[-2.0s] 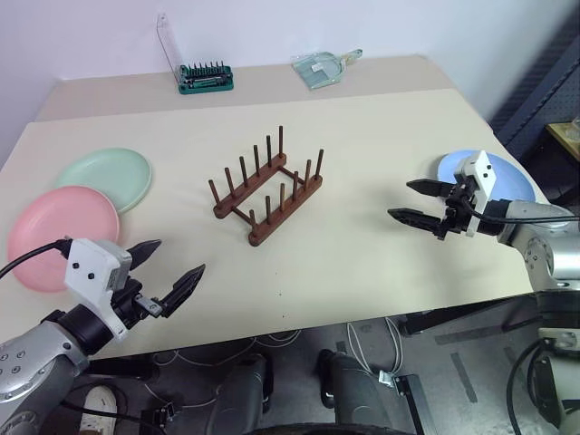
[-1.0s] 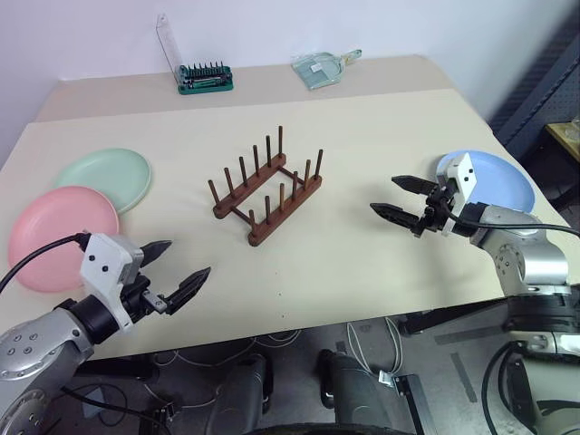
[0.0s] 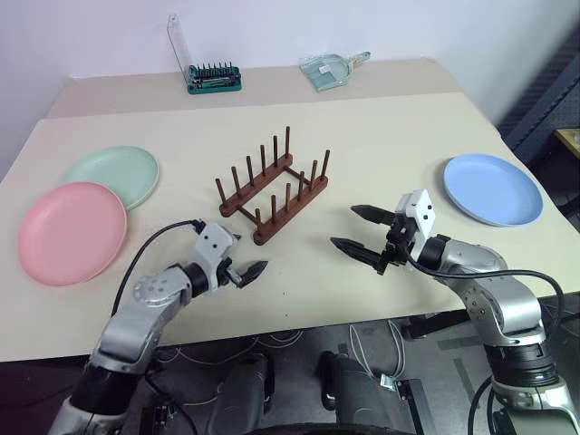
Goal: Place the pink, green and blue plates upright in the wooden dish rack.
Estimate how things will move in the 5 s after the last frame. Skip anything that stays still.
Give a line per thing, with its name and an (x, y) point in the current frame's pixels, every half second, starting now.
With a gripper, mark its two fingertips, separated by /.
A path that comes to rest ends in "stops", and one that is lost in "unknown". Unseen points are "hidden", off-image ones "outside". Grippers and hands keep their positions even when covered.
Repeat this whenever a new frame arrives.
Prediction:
wooden dish rack: (273, 190) (291, 193) (332, 220) (328, 220) (326, 214) (324, 207) (323, 201) stops
pink plate: (66, 237) (66, 237) (66, 237) (66, 237) (66, 237) (66, 237) (66, 237) (66, 237) (66, 237) (93, 237) (89, 222)
left gripper: (241, 237)/(268, 262) (266, 237)/(276, 243) (288, 254)/(296, 268) (256, 244)/(270, 278) (252, 258)/(262, 275) (251, 253)/(259, 266) (229, 260)/(238, 269) (123, 262)/(130, 270) (47, 265)/(52, 273) (49, 267)/(52, 274) (32, 245)/(35, 251)
right gripper: (351, 208)/(330, 238) (353, 208)/(330, 238) (378, 222)/(356, 253) (398, 228)/(380, 252) (386, 241)/(380, 250) (372, 242)/(369, 249) (362, 243)/(361, 247) (335, 226)/(334, 230) (314, 215)/(314, 219) (315, 217)/(315, 221) (314, 209)/(314, 213)

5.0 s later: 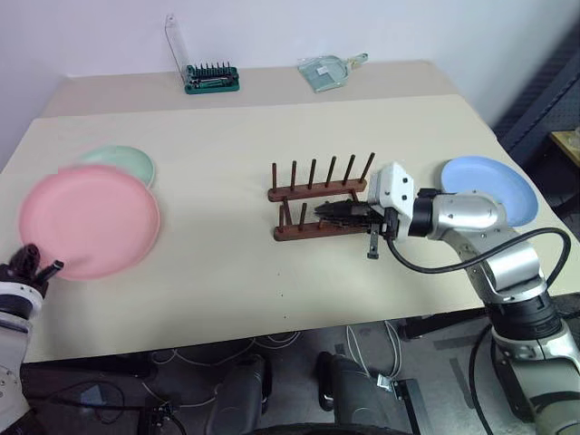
pink plate: (89, 222) (202, 98) (255, 91) (296, 77) (346, 57) (378, 80) (385, 115) (384, 148) (379, 163) stops
green plate: (102, 182) (102, 182) (102, 182) (102, 182) (102, 182) (102, 182) (102, 182) (102, 182) (102, 182) (102, 182) (112, 171)
left gripper: (32, 245)/(35, 251) (136, 104)/(140, 110) (187, 91)/(191, 97) (165, 111)/(182, 117) (136, 133)/(168, 139) (205, 216)/(230, 237) (245, 242)/(265, 269) (248, 243)/(268, 270) (238, 232)/(262, 259) (167, 206)/(187, 225) (87, 178)/(92, 187)
right gripper: (314, 209)/(314, 213) (269, 134)/(265, 195) (252, 138)/(256, 187) (298, 126)/(291, 149) (349, 100)/(332, 112) (389, 94)/(379, 97) (399, 110)/(393, 111) (400, 129)/(395, 131) (438, 109)/(426, 110) (418, 109)/(402, 128) (307, 150)/(298, 199)

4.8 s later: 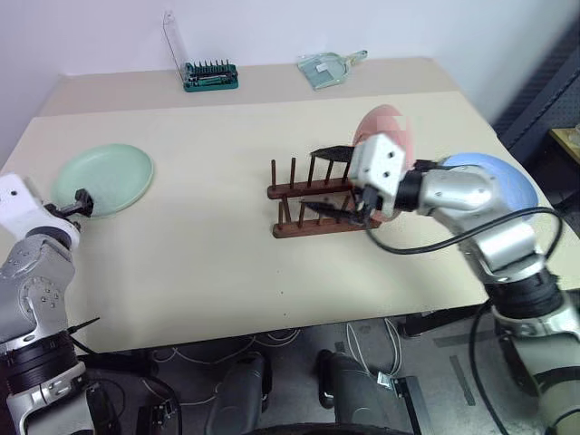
green plate: (102, 182) (127, 153) (152, 125) (195, 102) (222, 107) (250, 111) (274, 69) (314, 70) (332, 114) (331, 143) (331, 156)
left gripper: (82, 190)/(88, 200) (93, 160)/(99, 168) (104, 129)/(109, 136) (137, 101)/(141, 107) (165, 98)/(169, 102) (193, 95)/(197, 98) (97, 80)/(139, 67) (177, 181)/(214, 199) (236, 219)/(264, 249) (239, 219)/(267, 249) (241, 220)/(269, 250)
right gripper: (310, 153)/(301, 202) (303, 145)/(293, 195) (297, 138)/(286, 188) (288, 122)/(277, 174) (278, 142)/(275, 174) (268, 162)/(272, 175) (284, 124)/(277, 134) (318, 106)/(310, 110) (335, 131)/(330, 133) (335, 152)/(330, 154) (379, 112)/(362, 124)

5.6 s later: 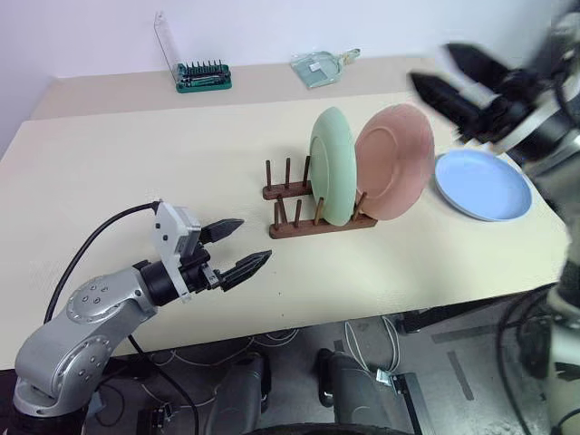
blue plate: (478, 183) (478, 183) (483, 182) (524, 103) (400, 20) (295, 76) (279, 114) (283, 150) (282, 167) (285, 171) (286, 171)
left gripper: (244, 220)/(272, 251) (253, 223)/(279, 254) (255, 223)/(280, 255) (255, 221)/(280, 253) (254, 225)/(279, 255) (242, 229)/(268, 258) (239, 229)/(266, 258) (238, 228)/(265, 257) (237, 227)/(265, 256) (239, 228)/(267, 258) (258, 231)/(284, 265)
right gripper: (446, 45)/(411, 74) (485, 178)/(459, 192) (472, 203)/(464, 212) (504, 133)/(499, 141) (392, 25)/(386, 29) (297, 72)/(291, 74) (282, 103)/(276, 104) (282, 122)/(276, 125) (281, 123)/(272, 126) (351, 68)/(332, 77) (462, 84)/(451, 91)

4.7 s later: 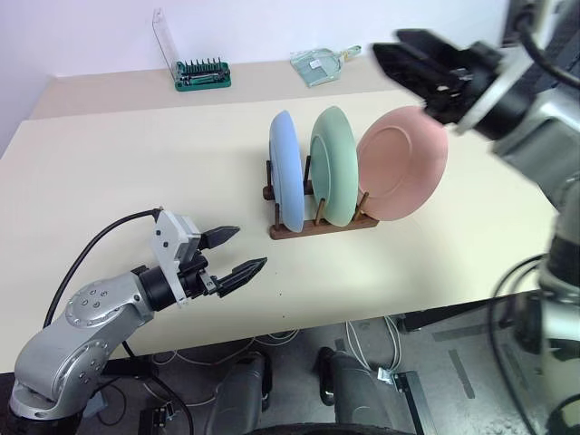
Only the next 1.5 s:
pink plate: (401, 163) (396, 162) (389, 161) (382, 162)
left gripper: (240, 228)/(267, 258) (264, 232)/(289, 267) (257, 230)/(281, 264) (206, 213)/(237, 237)
right gripper: (397, 33)/(372, 46) (471, 112)/(466, 117) (427, 154)/(425, 161) (446, 162)/(444, 167)

